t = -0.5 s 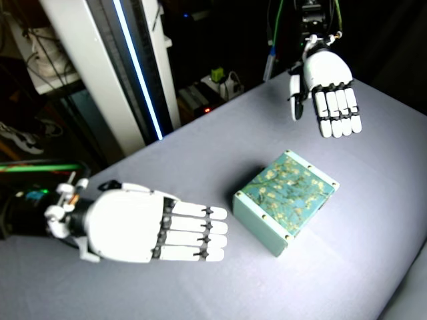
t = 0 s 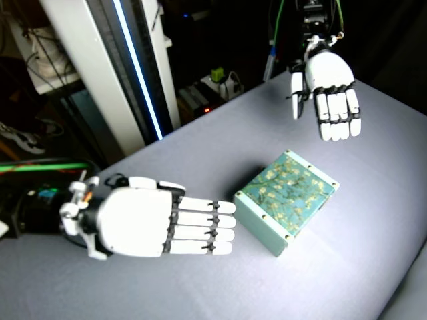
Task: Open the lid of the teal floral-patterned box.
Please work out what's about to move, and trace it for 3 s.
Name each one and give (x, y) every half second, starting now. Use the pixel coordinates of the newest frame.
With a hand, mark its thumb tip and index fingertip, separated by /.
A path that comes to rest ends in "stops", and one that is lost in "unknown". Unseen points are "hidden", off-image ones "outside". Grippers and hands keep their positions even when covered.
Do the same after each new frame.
teal floral-patterned box: (286, 202) (287, 201) (288, 200) (289, 199) (293, 199) (302, 206) (306, 209)
left robot hand: (183, 191)/(234, 207) (189, 185)/(239, 206) (195, 179)/(245, 206) (200, 173)/(250, 205) (219, 174)/(273, 212) (253, 197)/(312, 243) (244, 216)/(298, 265)
right robot hand: (296, 119)/(326, 139) (294, 122)/(321, 144) (291, 126)/(317, 149) (289, 130)/(312, 154) (298, 129)/(341, 149) (320, 149)/(377, 172) (338, 149)/(382, 172)

